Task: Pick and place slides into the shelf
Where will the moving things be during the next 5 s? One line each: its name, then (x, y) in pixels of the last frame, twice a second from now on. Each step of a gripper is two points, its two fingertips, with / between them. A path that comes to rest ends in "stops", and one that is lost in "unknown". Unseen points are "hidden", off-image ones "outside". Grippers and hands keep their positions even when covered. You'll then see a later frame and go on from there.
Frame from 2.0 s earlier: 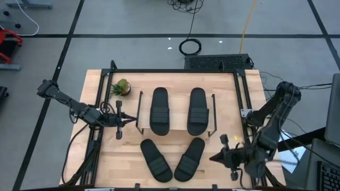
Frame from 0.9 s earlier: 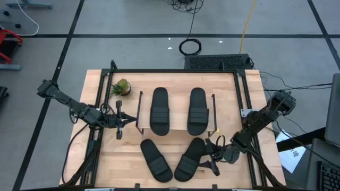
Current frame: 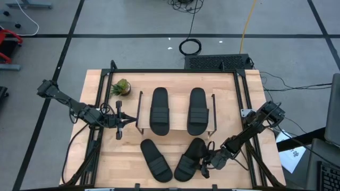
robot's left gripper: (138, 119)/(138, 120) (138, 120)/(138, 120) (138, 120)/(138, 120) (138, 120)/(138, 120) (138, 120)/(138, 120) (138, 120)/(138, 121) (138, 121)/(138, 121) (138, 120)/(138, 120) (138, 120)/(138, 120) (138, 120)/(138, 120) (136, 131)/(136, 131)
robot's right gripper: (189, 166)/(189, 159) (189, 161)/(189, 161) (193, 163)/(193, 163) (193, 166)/(191, 161) (193, 166)/(191, 158) (199, 167)/(197, 157) (196, 163)/(197, 154) (183, 174)/(184, 168) (176, 183)/(176, 179) (183, 180)/(184, 171) (185, 176)/(185, 169)

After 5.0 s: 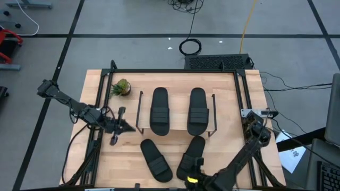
black slide sandal: (191, 158) (191, 158) (191, 158) (191, 158) (191, 158) (191, 158) (192, 157) (193, 156) (194, 155) (193, 154) (194, 150)
black slide sandal: (157, 161) (157, 161) (157, 161) (157, 161) (157, 161) (157, 161) (157, 161) (157, 161) (154, 168) (154, 174) (154, 177)
robot's left gripper: (136, 131)/(136, 131) (149, 145)/(149, 145) (169, 154)/(169, 154) (183, 157)/(182, 162) (186, 161)/(183, 171) (191, 161)/(188, 171) (188, 158)/(186, 167) (189, 156)/(186, 165) (192, 154)/(188, 162) (191, 157)/(191, 157) (191, 155)/(191, 155)
robot's right gripper: (185, 176)/(185, 169) (198, 160)/(198, 160) (206, 161)/(206, 161) (216, 173)/(216, 173) (216, 171)/(216, 171) (217, 170)/(217, 170) (215, 165)/(215, 165) stops

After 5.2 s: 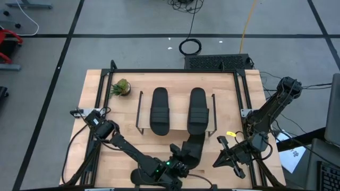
black slide sandal: (194, 147) (195, 140) (195, 135) (195, 132) (195, 130) (195, 129) (195, 129) (195, 130) (195, 133) (196, 131) (197, 130)
robot's left gripper: (190, 150)/(190, 150) (192, 143)/(192, 143) (193, 137)/(193, 137) (193, 134)/(193, 134) (193, 134)/(193, 134) (193, 131)/(193, 131) (194, 135)/(194, 135) (194, 135)/(194, 142) (194, 139)/(193, 147) (193, 134)/(193, 141) (193, 140)/(193, 148)

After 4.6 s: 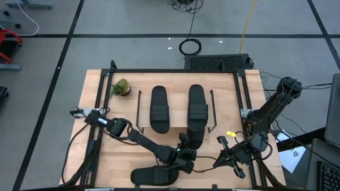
robot's left gripper: (193, 134)/(193, 141) (193, 146)/(192, 153) (189, 161)/(189, 162) (193, 159)/(193, 159) (194, 154)/(194, 154) (196, 149)/(196, 149) (189, 150)/(189, 150) (185, 148)/(185, 148) (184, 140)/(184, 140) (191, 145)/(191, 145) (194, 158)/(194, 158)

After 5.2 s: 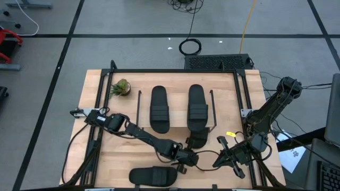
robot's left gripper: (195, 156)/(195, 156) (197, 150)/(197, 150) (188, 161)/(188, 161) (159, 126)/(159, 126) (135, 99)/(135, 99) (125, 88)/(125, 88) (130, 95)/(130, 95) (135, 105)/(135, 105) (141, 110)/(141, 110) (143, 111)/(143, 111) (144, 116)/(144, 116)
robot's right gripper: (213, 167)/(213, 167) (213, 167)/(213, 167) (212, 156)/(212, 156) (214, 142)/(214, 142) (219, 120)/(219, 120) (222, 109)/(222, 109) (221, 113)/(221, 113) (219, 118)/(219, 118) (218, 118)/(218, 118) (214, 120)/(214, 120) (213, 121)/(213, 121)

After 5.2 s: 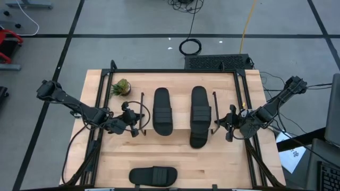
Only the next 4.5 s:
robot's left gripper: (145, 117)/(145, 117) (144, 117)/(144, 117) (143, 115)/(143, 115) (143, 113)/(143, 113) (141, 112)/(141, 112) (137, 110)/(137, 110) (136, 107)/(136, 107) (133, 103)/(133, 103) (133, 103)/(133, 103) (134, 101)/(134, 101)
robot's right gripper: (214, 121)/(214, 121) (214, 121)/(214, 121) (214, 120)/(214, 120) (214, 120)/(214, 120) (214, 119)/(214, 119) (217, 115)/(217, 115) (218, 109)/(218, 109) (218, 103)/(218, 103) (215, 133)/(215, 133) (191, 159)/(192, 155)

